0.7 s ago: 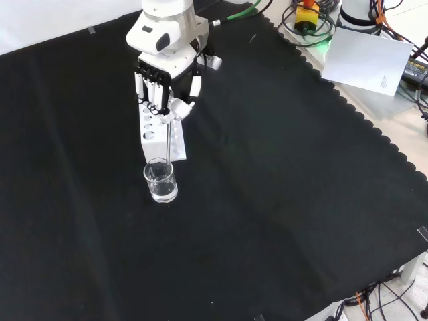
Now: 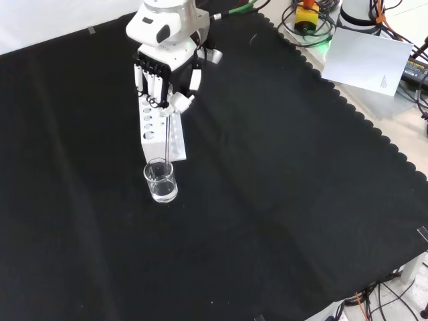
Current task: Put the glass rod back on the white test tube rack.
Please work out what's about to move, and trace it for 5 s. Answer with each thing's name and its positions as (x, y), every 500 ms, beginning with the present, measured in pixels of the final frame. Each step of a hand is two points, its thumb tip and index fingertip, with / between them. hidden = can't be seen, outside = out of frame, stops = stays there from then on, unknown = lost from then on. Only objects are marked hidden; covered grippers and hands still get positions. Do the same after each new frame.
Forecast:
clear glass rod: (167, 144) (154, 115) (141, 85) (128, 56) (134, 51) (139, 45) (143, 48) (147, 54) (151, 57) (154, 62) (148, 65)
five-fingered robot hand: (172, 109)/(165, 112) (161, 78)/(152, 79) (150, 47)/(140, 45) (138, 15)/(128, 11) (143, 12)/(133, 8) (148, 8)/(137, 4) (151, 12)/(140, 9) (155, 19)/(144, 16) (159, 22)/(148, 19) (161, 26)/(150, 24) (154, 30)/(143, 28)

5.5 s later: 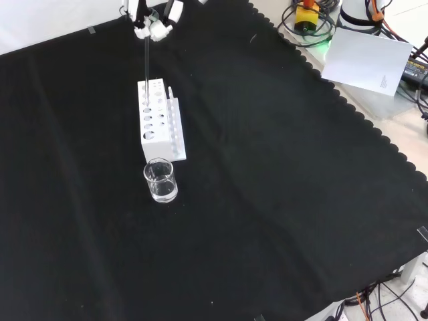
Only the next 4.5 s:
clear glass rod: (147, 70) (147, 73) (148, 79) (148, 88) (146, 94) (146, 97) (146, 98) (147, 96) (148, 95) (150, 94)
five-fingered robot hand: (153, 35)/(142, 33) (154, 40)/(142, 38) (154, 45)/(143, 43) (152, 56)/(142, 54) (149, 64)/(138, 64) (148, 68)/(137, 67) (148, 70)/(137, 70) (150, 66)/(134, 66) (151, 63)/(132, 63) (153, 59)/(129, 60)

